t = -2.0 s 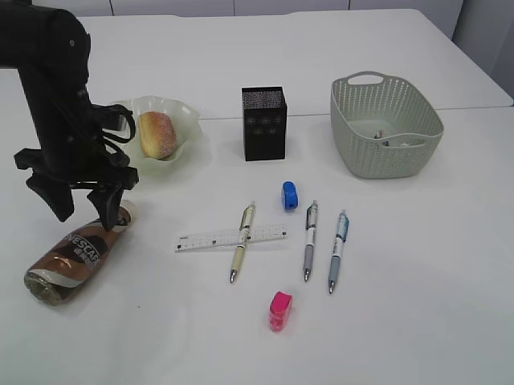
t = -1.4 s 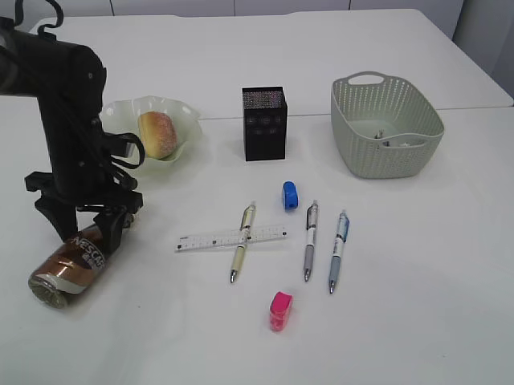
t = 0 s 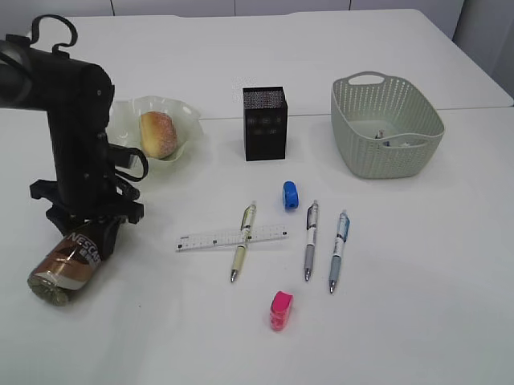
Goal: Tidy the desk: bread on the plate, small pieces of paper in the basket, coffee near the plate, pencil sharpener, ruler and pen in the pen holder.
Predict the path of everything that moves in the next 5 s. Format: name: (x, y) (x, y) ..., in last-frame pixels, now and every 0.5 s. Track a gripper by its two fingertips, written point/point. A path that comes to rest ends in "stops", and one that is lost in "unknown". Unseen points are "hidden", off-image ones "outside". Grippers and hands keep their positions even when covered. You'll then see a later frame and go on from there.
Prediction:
brown Nescafe coffee bottle: (77, 257) (75, 198) (78, 165) (96, 169) (105, 170) (105, 174) stops
robot's left gripper: (83, 247)/(106, 252) (75, 188)/(100, 191) (73, 144)/(97, 145) (96, 148)/(118, 152) (106, 163)/(127, 165) (101, 165)/(122, 166) (102, 166)/(123, 167) (97, 165)/(129, 165) (92, 146)/(127, 146) (86, 125)/(122, 125) (79, 110)/(116, 115)

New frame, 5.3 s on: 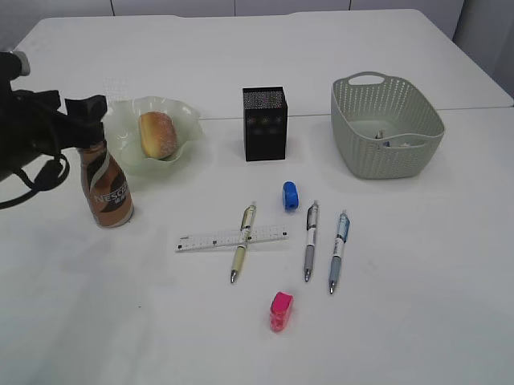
robot's left gripper: (67, 98)/(106, 102) (16, 73)/(60, 77) outside/(1, 171) outside outside outside (42, 288)/(71, 304) (165, 288)/(200, 308) (251, 278)/(284, 295) (258, 303)/(290, 321) (281, 288)/(313, 304)

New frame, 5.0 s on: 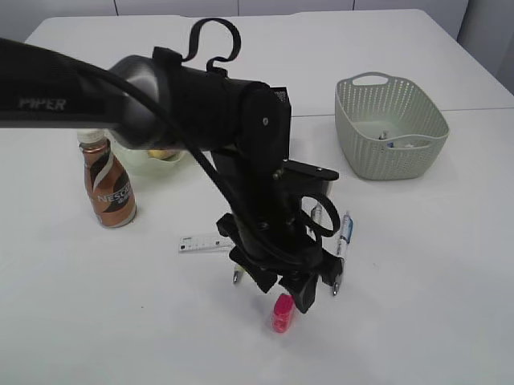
pink pencil sharpener: (281, 311) (281, 314) (282, 314) (279, 316) (276, 318) (278, 305) (304, 232) (294, 134) (279, 75) (282, 67) hidden
robot's left gripper: (281, 291)/(313, 307) (273, 309)/(304, 326) (278, 306)/(306, 321) (279, 310)/(306, 325) (284, 314)/(301, 323) (274, 325)/(286, 332) (307, 246)/(319, 251) (295, 118)/(307, 122) (282, 39)/(294, 41) (289, 63)/(299, 65) (287, 67)/(297, 69)

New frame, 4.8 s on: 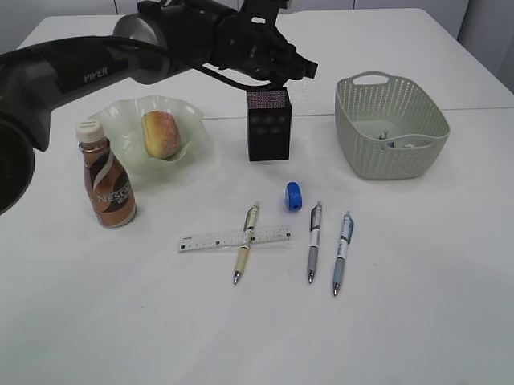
pink pencil sharpener: hidden hidden (262, 95) (260, 92) (246, 72) (237, 49) hidden hidden hidden hidden (256, 30)
robot's left gripper: (288, 64)/(298, 67) (272, 83)/(282, 86) (265, 92)/(275, 95) (264, 85)/(274, 88) (249, 63)/(260, 65) (239, 45)/(250, 47) outside outside outside outside (266, 22)/(276, 22)

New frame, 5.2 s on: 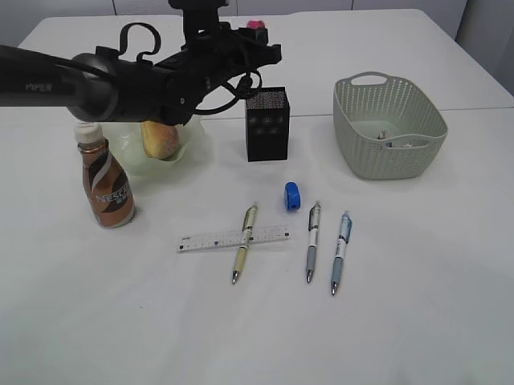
pink pencil sharpener: (256, 30) (250, 53) (255, 65) (262, 74) (264, 81) (264, 80) hidden hidden hidden hidden hidden
robot's left gripper: (257, 34)/(267, 33) (254, 56)/(264, 56) (260, 69)/(269, 69) (267, 78)/(277, 78) (266, 85)/(276, 85) (266, 83)/(277, 83) (265, 74)/(280, 74) (265, 80)/(280, 80) (258, 55)/(273, 57) (240, 46)/(257, 48) (204, 67)/(222, 69)

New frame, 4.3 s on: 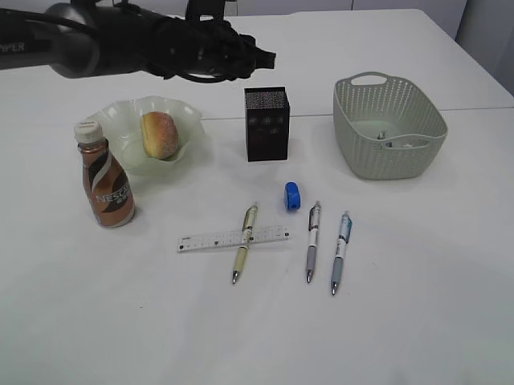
robot's left gripper: (248, 54)/(265, 56) (217, 53)/(235, 55) (191, 114)/(210, 115) (172, 138)/(192, 140) (99, 67)/(122, 65) outside outside stops
robot's right gripper: outside outside (475, 111)/outside (379, 126)/(427, 139) (341, 143)/(384, 151) (301, 138)/(341, 141) (276, 178)/(314, 179) (275, 192)/(312, 193) (270, 190)/(306, 190) (270, 199)/(306, 200) (270, 202)/(306, 202)

